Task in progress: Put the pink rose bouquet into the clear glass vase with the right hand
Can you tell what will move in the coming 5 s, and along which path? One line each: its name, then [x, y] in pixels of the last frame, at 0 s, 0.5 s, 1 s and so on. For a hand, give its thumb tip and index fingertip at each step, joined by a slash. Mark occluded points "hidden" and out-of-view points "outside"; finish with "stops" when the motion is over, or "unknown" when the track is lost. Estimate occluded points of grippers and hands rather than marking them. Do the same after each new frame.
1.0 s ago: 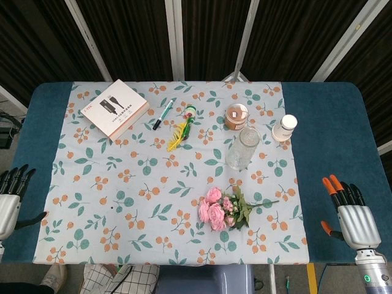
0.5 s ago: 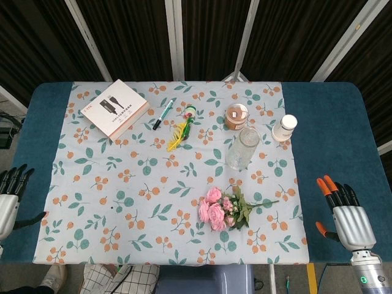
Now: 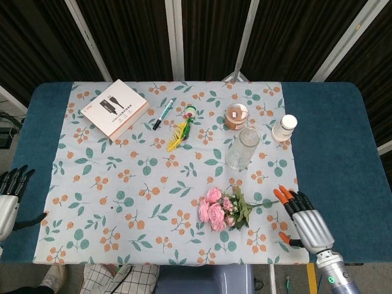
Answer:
pink rose bouquet: [227, 208] [227, 208] [226, 210] [224, 213] [232, 192] [288, 129] [310, 85] [280, 78] [263, 82] [273, 92] [274, 104]
left robot hand: [47, 214]/[34, 170] [48, 215]/[36, 171] [48, 216]/[37, 171] [49, 216]/[38, 171] [50, 216]/[39, 171] [51, 217]/[40, 172] stops
right robot hand: [280, 233]/[274, 190] [243, 232]/[235, 191] [225, 228]/[217, 190] [224, 227]/[216, 196] [233, 205]/[230, 174] [282, 144]/[290, 127] [296, 102]/[308, 86] [269, 95]/[280, 81] [253, 97]/[264, 84] [261, 105]/[272, 93] [264, 117]/[274, 104]

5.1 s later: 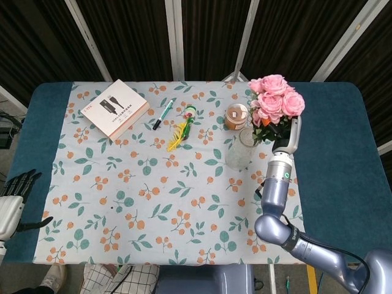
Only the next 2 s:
pink rose bouquet: [274, 107] [262, 115] [258, 120] [260, 125] [267, 125]
right robot hand: [263, 119]/[274, 107] [252, 126]/[262, 113] [248, 134]/[263, 116] [255, 153]/[279, 117] [273, 175]/[295, 137]

